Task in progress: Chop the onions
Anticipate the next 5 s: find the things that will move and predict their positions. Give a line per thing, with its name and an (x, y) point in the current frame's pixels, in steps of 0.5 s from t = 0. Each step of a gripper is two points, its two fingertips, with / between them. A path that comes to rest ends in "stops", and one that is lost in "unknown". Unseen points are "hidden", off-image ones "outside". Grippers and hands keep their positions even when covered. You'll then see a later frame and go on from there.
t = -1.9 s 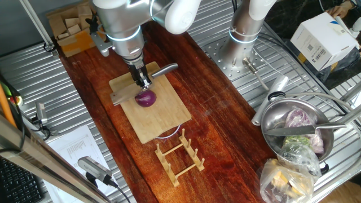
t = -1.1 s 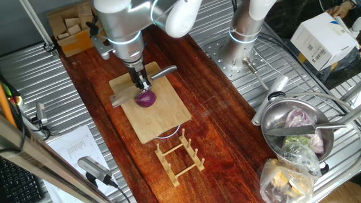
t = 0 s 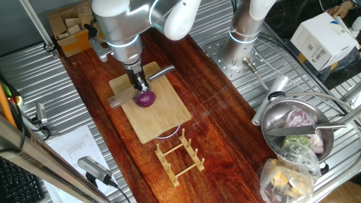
gripper: (141, 92)/(141, 91) (141, 92)/(141, 92) (141, 92)/(141, 92) (141, 92)/(141, 92) (141, 92)/(141, 92) (146, 86)/(142, 80) (145, 88)/(140, 82) (147, 88)/(142, 81) (147, 82)/(144, 79) (146, 82)/(144, 79) (143, 82)/(143, 82)

